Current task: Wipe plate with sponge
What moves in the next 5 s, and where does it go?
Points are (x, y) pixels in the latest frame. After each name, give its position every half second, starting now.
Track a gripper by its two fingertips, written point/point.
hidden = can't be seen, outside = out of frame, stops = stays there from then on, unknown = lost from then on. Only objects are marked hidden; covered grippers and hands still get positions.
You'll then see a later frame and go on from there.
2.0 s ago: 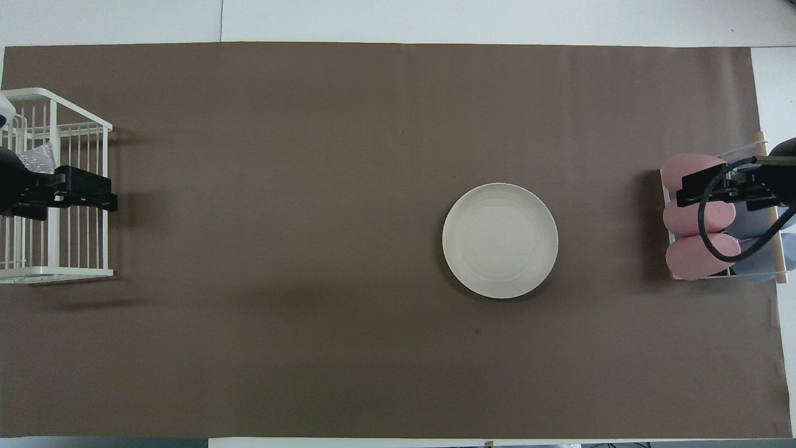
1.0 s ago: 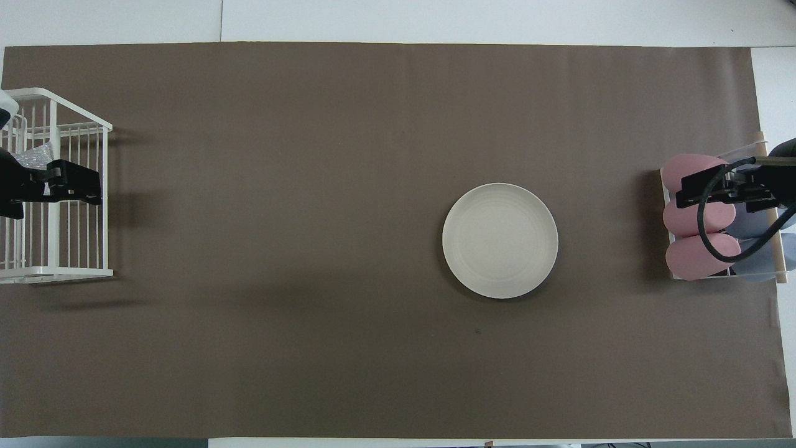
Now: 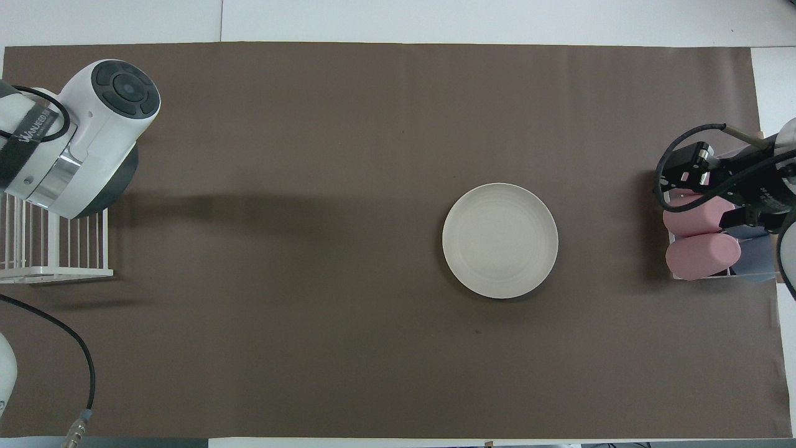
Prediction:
silver mesh sponge: hidden hidden hidden hidden hidden hidden (154, 195) (224, 205) (279, 218) (325, 230) (333, 245)
robot's left gripper: (78, 163)/(9, 153) (76, 167)/(10, 158) (58, 172)/(10, 167) (35, 170)/(32, 170) (36, 165)/(33, 165) (58, 164)/(55, 164) (148, 180)/(145, 181) (211, 196)/(209, 197) (257, 212)/(256, 214) (307, 228)/(306, 229) (317, 242)/(317, 242)
robot's right gripper: (722, 218)/(659, 187) (645, 240)/(598, 188) (602, 253)/(572, 191) (586, 252)/(565, 187) (558, 254)/(537, 186) (514, 262)/(496, 197) (480, 226)/(466, 162) (476, 226)/(462, 162) (435, 241)/(423, 178) (390, 260)/(377, 198) (369, 257)/(356, 196)

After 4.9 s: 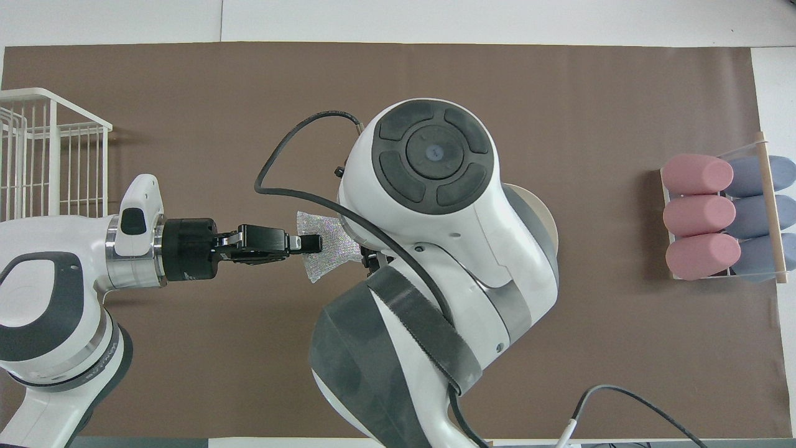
silver mesh sponge: (333, 245) (330, 245) (330, 245) (329, 245) (329, 246) (353, 242) (431, 240) (468, 252) (470, 255) (497, 248) (505, 248)
robot's left gripper: (317, 242)/(317, 242) (316, 242)/(316, 242) (317, 242)/(316, 243) (317, 243)/(317, 244) (318, 244)/(318, 244) (313, 240)/(310, 252) (284, 248)/(263, 263) (238, 255)/(198, 264) (228, 257)/(186, 264) stops
robot's right gripper: (370, 256)/(358, 195) (361, 270)/(348, 210) (358, 266)/(348, 208) (352, 256)/(346, 221) (349, 245)/(348, 237) (361, 237)/(359, 231) (448, 228)/(445, 223) (476, 244)/(474, 239) (480, 249)/(478, 245) (511, 240)/(508, 236) (524, 238)/(521, 234)

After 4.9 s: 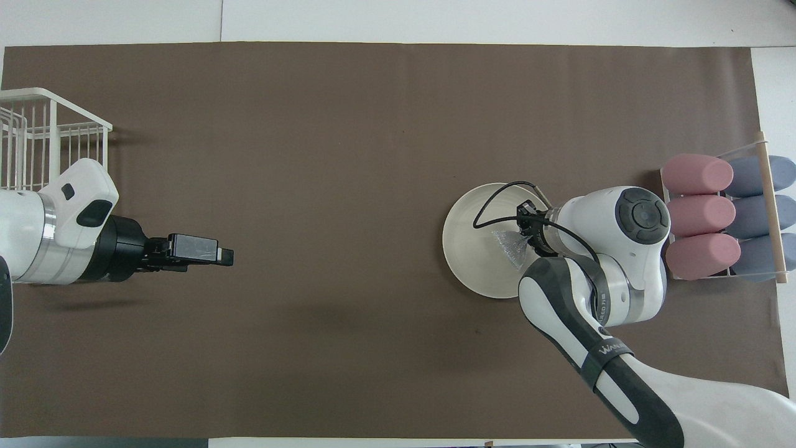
silver mesh sponge: (514, 245) (484, 256) (476, 258) (506, 245) (499, 249) (462, 263) (451, 264) (449, 255) (429, 240) (396, 235) (376, 238)
robot's left gripper: (228, 257)/(185, 264) (228, 257)/(185, 264) (228, 257)/(185, 264) (228, 257)/(185, 264) (228, 257)/(185, 264) (226, 254)/(183, 260) (220, 252)/(176, 257) (220, 253)/(176, 258) (231, 247)/(194, 258) (271, 229)/(254, 253) (298, 221)/(291, 238)
robot's right gripper: (524, 238)/(521, 234) (496, 248)/(494, 244) (476, 255)/(474, 251) (522, 235)/(519, 231) (514, 238)/(512, 234) (472, 255)/(470, 250) (462, 259)/(460, 254) (461, 251)/(460, 246) (463, 226)/(461, 220) (408, 229)/(407, 222) (399, 235)/(398, 228)

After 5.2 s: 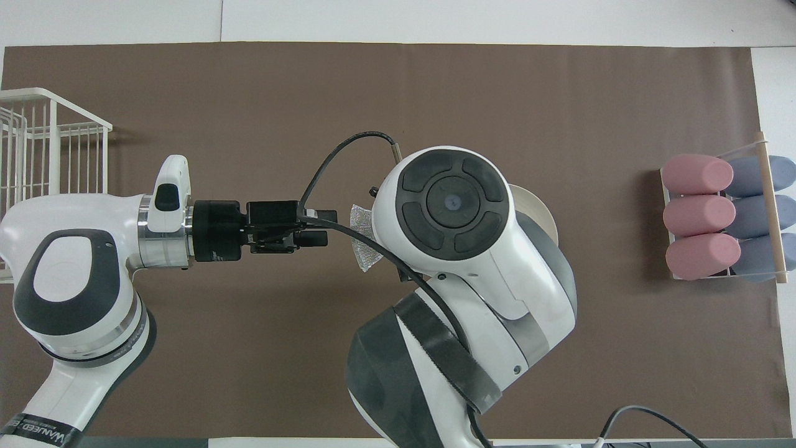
silver mesh sponge: (376, 238) (376, 238) (374, 239) (378, 236) (353, 226) (274, 217) (166, 214) hidden hidden (15, 183) (24, 185)
robot's left gripper: (332, 218)/(323, 236) (371, 230)/(358, 243) (375, 238)/(374, 239) (374, 238)/(373, 239) (352, 232)/(351, 233) (265, 219)/(263, 220) (159, 218)/(156, 219) (45, 201)/(40, 201) (1, 165)/outside (15, 172)/(11, 172) (37, 182)/(33, 182)
robot's right gripper: (399, 234)/(398, 228) (399, 234)/(398, 227) (399, 234)/(398, 227) (406, 241)/(400, 213) (501, 222)/(467, 168) (639, 215)/(578, 184) (735, 196)/(669, 188) (734, 195)/(668, 189) (755, 207)/(689, 199) (759, 198)/(693, 193) (769, 196)/(701, 192)

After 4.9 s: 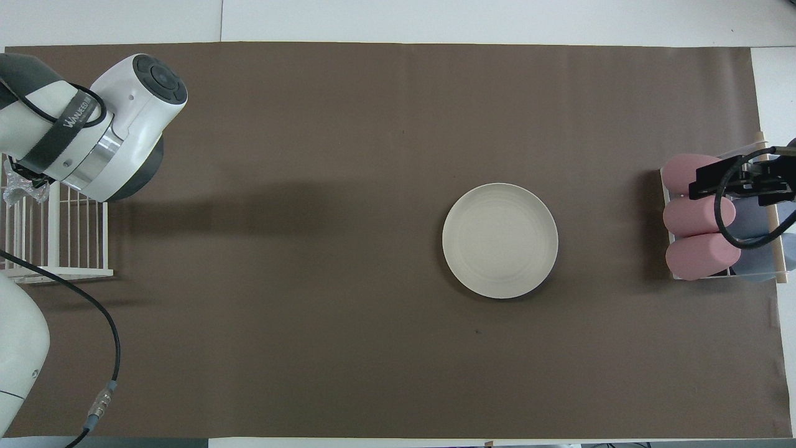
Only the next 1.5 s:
robot's left gripper: (36, 181)/(32, 182) (44, 177)/(25, 178) (75, 173)/(17, 178) (92, 155)/(26, 175)

